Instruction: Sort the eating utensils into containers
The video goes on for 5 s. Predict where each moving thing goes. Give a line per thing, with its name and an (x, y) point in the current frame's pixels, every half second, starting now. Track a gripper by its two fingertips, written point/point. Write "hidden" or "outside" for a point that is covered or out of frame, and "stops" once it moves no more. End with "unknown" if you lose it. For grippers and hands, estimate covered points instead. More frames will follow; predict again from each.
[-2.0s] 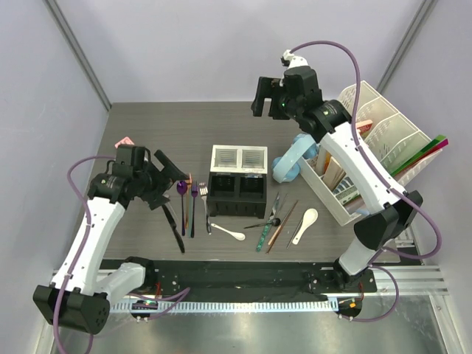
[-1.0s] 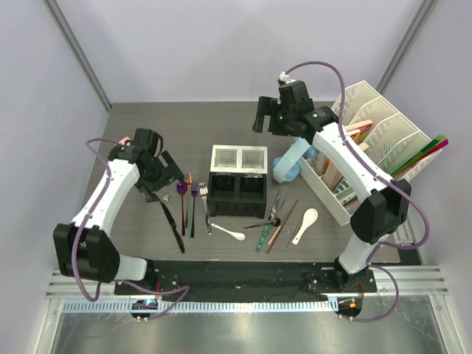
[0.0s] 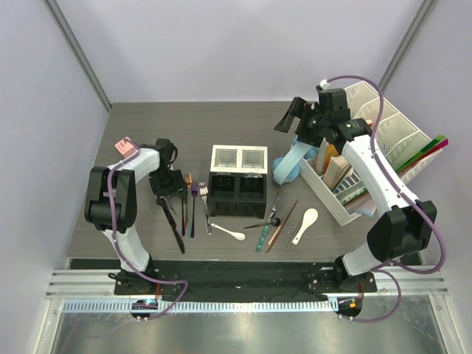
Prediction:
robot's left gripper: (170, 208)/(185, 202) (172, 204)/(188, 199) (176, 200)/(189, 196) (177, 202)/(187, 199) (174, 202)/(188, 198) (173, 200)/(189, 197) (173, 200)/(189, 195) (169, 201)/(186, 197) (171, 201)/(184, 198) (186, 203)/(189, 202) (188, 205)/(188, 205)
robot's right gripper: (276, 128)/(297, 138) (273, 129)/(293, 141) (274, 129)/(293, 142) (269, 131)/(288, 143) (269, 131)/(288, 143) (268, 132)/(287, 144) (267, 132)/(286, 144) (267, 133)/(285, 145) (267, 133)/(285, 145) (268, 134)/(286, 146) (269, 137)/(288, 149)

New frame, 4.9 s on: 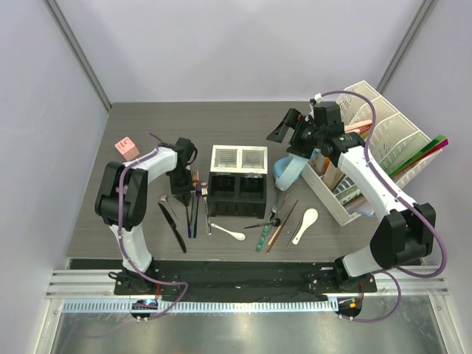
purple spoon: (187, 206) (188, 194) (196, 168) (208, 143) (220, 140) (225, 149) (220, 153) (215, 153) (215, 153) (215, 153) (220, 151)
robot's left gripper: (188, 204)/(188, 204) (188, 186)/(188, 186) (188, 153)/(188, 153) (207, 131)/(207, 131) (218, 127)/(218, 127) (227, 147)/(227, 147) (214, 150)/(223, 150) (198, 147)/(217, 148) (198, 148)/(217, 148) (205, 147)/(220, 147) (219, 143)/(220, 143)
robot's right gripper: (269, 137)/(288, 149) (270, 138)/(289, 150) (274, 134)/(294, 146) (277, 135)/(298, 147) (276, 135)/(296, 147) (273, 135)/(292, 147) (269, 135)/(289, 148) (266, 136)/(286, 148) stops

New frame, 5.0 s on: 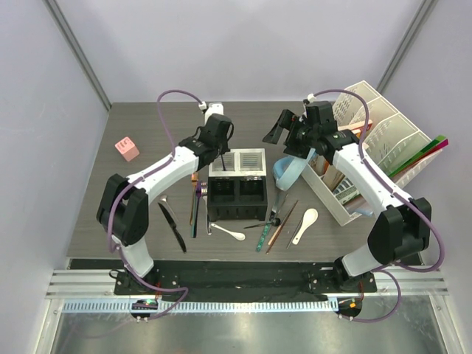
robot's left gripper: (219, 143)/(220, 143) (215, 146)/(215, 146) (217, 147)/(217, 147) (217, 143)/(217, 143) (216, 146)/(216, 146) (212, 148)/(215, 148) (201, 153)/(216, 153) (181, 153)/(201, 150) (191, 179)/(207, 177) (208, 174)/(216, 173) (213, 166)/(219, 165)
robot's right gripper: (265, 140)/(285, 150) (264, 141)/(283, 152) (263, 145)/(282, 155) (266, 151)/(286, 162) (266, 152)/(286, 163) (265, 150)/(284, 160) (263, 151)/(283, 162) (263, 150)/(282, 160) (260, 143)/(279, 153) (243, 146)/(263, 154) (243, 151)/(264, 159)

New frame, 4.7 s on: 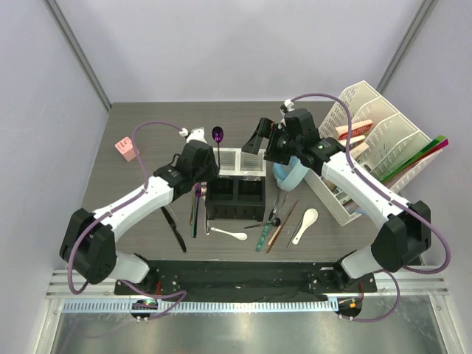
robot's left gripper: (211, 171)/(218, 170) (212, 164)/(217, 163) (207, 160)/(207, 160) (201, 164)/(205, 163) (190, 172)/(203, 169) (176, 180)/(189, 176) (181, 194)/(192, 192) (185, 194)/(195, 191) (191, 188)/(196, 187) (194, 185)/(195, 185) (194, 185)/(194, 185)
robot's right gripper: (243, 149)/(264, 157) (245, 151)/(266, 158) (249, 149)/(271, 156) (259, 150)/(281, 158) (255, 156)/(276, 163) (253, 142)/(275, 149) (258, 135)/(280, 143) stops

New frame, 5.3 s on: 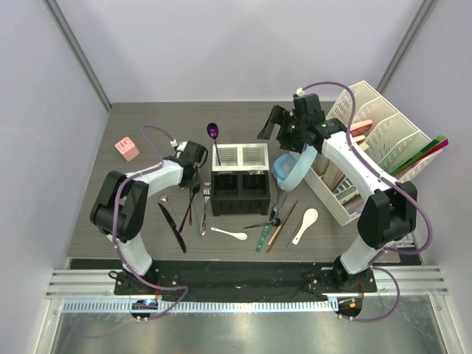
copper fork: (190, 195) (185, 195) (186, 194) (188, 194) (189, 191) (187, 187) (189, 184) (192, 181) stops
purple fork: (189, 206) (186, 204) (186, 203) (188, 203) (191, 202) (192, 201) (191, 200) (190, 199) (190, 199) (192, 198) (194, 196)
robot's left gripper: (190, 185)/(190, 185) (183, 184)/(183, 184) (185, 183)/(185, 183) (187, 183)/(187, 183) (189, 174)/(189, 174) (185, 177)/(185, 177) (182, 163)/(182, 163) (182, 175)/(190, 173) (185, 177)/(193, 176) (188, 178)/(195, 177) (193, 174)/(193, 174)
robot's right gripper: (259, 137)/(280, 146) (259, 137)/(280, 146) (259, 137)/(280, 146) (258, 137)/(278, 148) (258, 136)/(278, 147) (260, 141)/(281, 151) (266, 144)/(287, 154) (267, 146)/(287, 157) (270, 147)/(290, 158) stops

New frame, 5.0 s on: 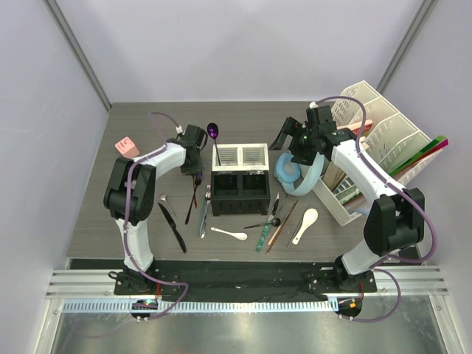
copper fork: (194, 181) (184, 185) (178, 175) (182, 160) (213, 146) (238, 131) (260, 130) (260, 135) (259, 143) (262, 147) (263, 147)
purple fork: (194, 196) (192, 207) stops
robot's left gripper: (193, 174)/(193, 174) (184, 181)/(184, 181) (177, 164)/(177, 164) (172, 147)/(172, 147) (213, 129)/(213, 129) (237, 116)/(237, 116) (262, 118)/(262, 118) (261, 131)/(261, 131) (262, 138)/(262, 138) (252, 155)/(256, 155) (215, 141)/(230, 140)
robot's right gripper: (272, 148)/(292, 159) (270, 147)/(290, 158) (270, 145)/(289, 157) (268, 141)/(288, 153) (267, 139)/(286, 151) (277, 130)/(296, 144) (280, 135)/(299, 149) (283, 139)/(302, 154) (286, 147)/(305, 161) (290, 154)/(310, 168) (291, 152)/(310, 167)

